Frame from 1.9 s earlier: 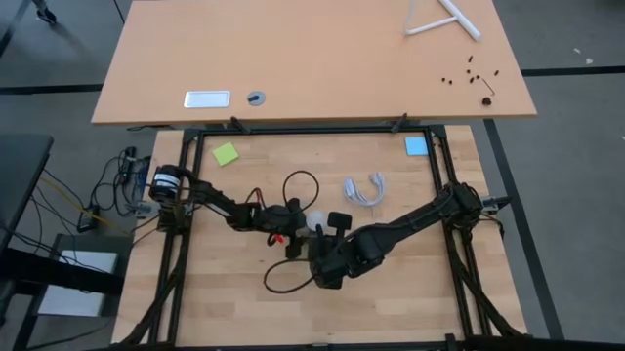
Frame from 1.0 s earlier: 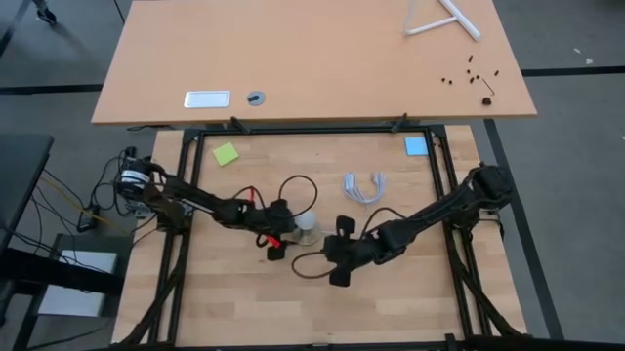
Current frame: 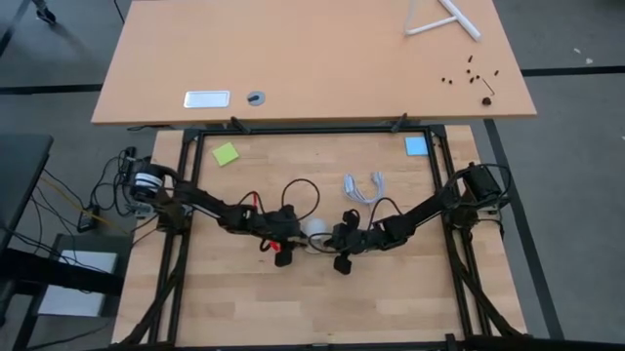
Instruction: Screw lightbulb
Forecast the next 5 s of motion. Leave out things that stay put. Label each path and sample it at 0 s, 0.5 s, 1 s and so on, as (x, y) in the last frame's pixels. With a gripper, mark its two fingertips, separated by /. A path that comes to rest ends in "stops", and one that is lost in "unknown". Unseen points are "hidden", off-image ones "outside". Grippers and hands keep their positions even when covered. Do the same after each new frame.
robot's left gripper: (307, 237)/(307, 246) (297, 235)/(297, 244) (301, 238)/(300, 248) (296, 234)/(295, 244) (292, 234)/(291, 244) (292, 234)/(291, 244) (292, 235)/(290, 244) (292, 237)/(292, 245) (292, 240)/(292, 240) (305, 235)/(305, 235) (315, 237)/(315, 238)
robot's right gripper: (326, 242)/(327, 242) (332, 241)/(332, 241) (343, 242)/(343, 242) (346, 240)/(346, 240) (346, 241)/(346, 241) (343, 241)/(343, 240) (340, 238)/(340, 237) (339, 233)/(339, 232) (339, 229)/(339, 229) (338, 235)/(342, 219) (325, 239)/(332, 220)

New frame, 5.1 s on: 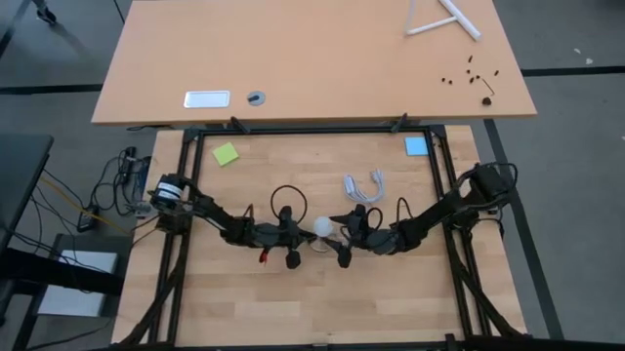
white lightbulb: (323, 227) (323, 226) (322, 225) (321, 225) (321, 224) (320, 224) (319, 223) (317, 220) (315, 214) stops
round metal lamp base: (322, 238) (322, 237) (322, 238) (321, 239) (322, 238) (325, 237) (318, 236) (315, 233) (313, 227) stops
robot's left gripper: (315, 236)/(315, 236) (314, 233)/(314, 233) (312, 234)/(312, 234) (310, 238)/(310, 238) (311, 239)/(311, 240) (320, 241)/(320, 241) (312, 241)/(312, 241) (310, 237)/(311, 246) (307, 226)/(311, 241) (304, 215)/(310, 231) (312, 216)/(317, 231)

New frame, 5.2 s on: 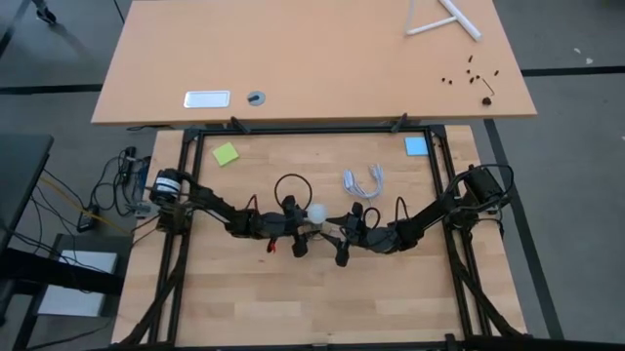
white lightbulb: (316, 214) (317, 215) (314, 217) (314, 216) (313, 215) (313, 218) (313, 226) (312, 237) (314, 238) (315, 234) (315, 230)
round metal lamp base: (314, 227) (315, 227) (317, 229) (319, 230) (320, 230) (320, 232) (320, 239) (318, 250) (316, 252) (315, 245) (313, 240)
bundled white power cord: (362, 183) (362, 184) (360, 192) (360, 195) (360, 197) (360, 199) (360, 208) (361, 223) (364, 230) (365, 227) (366, 224)
robot's left gripper: (317, 216)/(321, 231) (317, 218)/(319, 227) (317, 219)/(319, 229) (318, 219)/(320, 229) (318, 220)/(320, 229) (319, 222)/(320, 232) (319, 231)/(319, 241) (318, 245)/(315, 255) (318, 245)/(315, 255) (312, 239)/(311, 249) (312, 229)/(312, 239)
robot's right gripper: (320, 231)/(326, 218) (321, 233)/(326, 219) (322, 231)/(330, 212) (313, 228)/(322, 207) (311, 227)/(320, 208) (310, 225)/(318, 207) (311, 231)/(317, 216) (310, 247)/(312, 230) (314, 245)/(316, 227) (321, 235)/(326, 214) (320, 239)/(322, 214)

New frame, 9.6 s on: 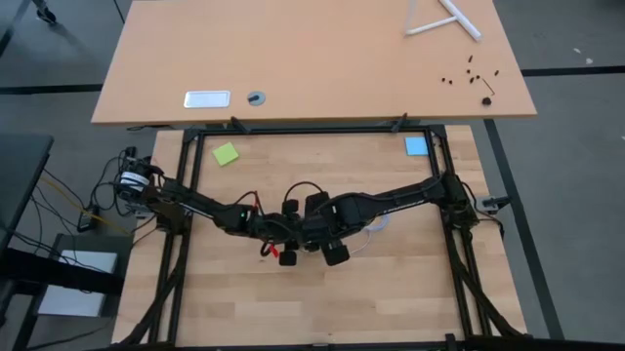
robot's right gripper: (323, 241)/(316, 222) (318, 237)/(323, 214) (319, 246)/(323, 221) (312, 237)/(327, 218) (312, 235)/(325, 217) (316, 235)/(322, 219) (310, 240)/(318, 220) (317, 248)/(316, 222) (319, 249)/(316, 224) (321, 246)/(317, 226) (328, 239)/(314, 226)

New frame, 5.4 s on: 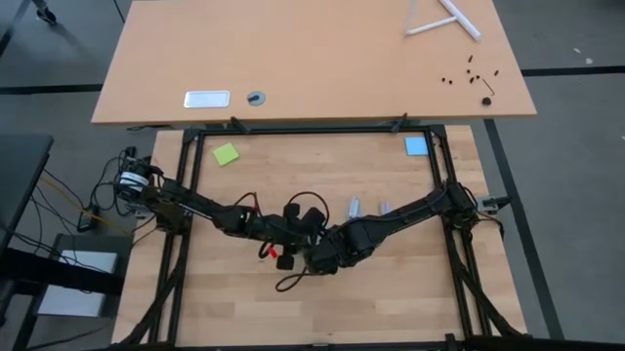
robot's right gripper: (329, 238)/(312, 224) (335, 249)/(327, 227) (333, 247)/(334, 223) (344, 248)/(346, 228) (328, 264)/(331, 243) (326, 253)/(333, 233) (322, 238)/(332, 216) (315, 245)/(323, 221) (314, 247)/(320, 222) (319, 242)/(322, 223) (323, 242)/(320, 222)

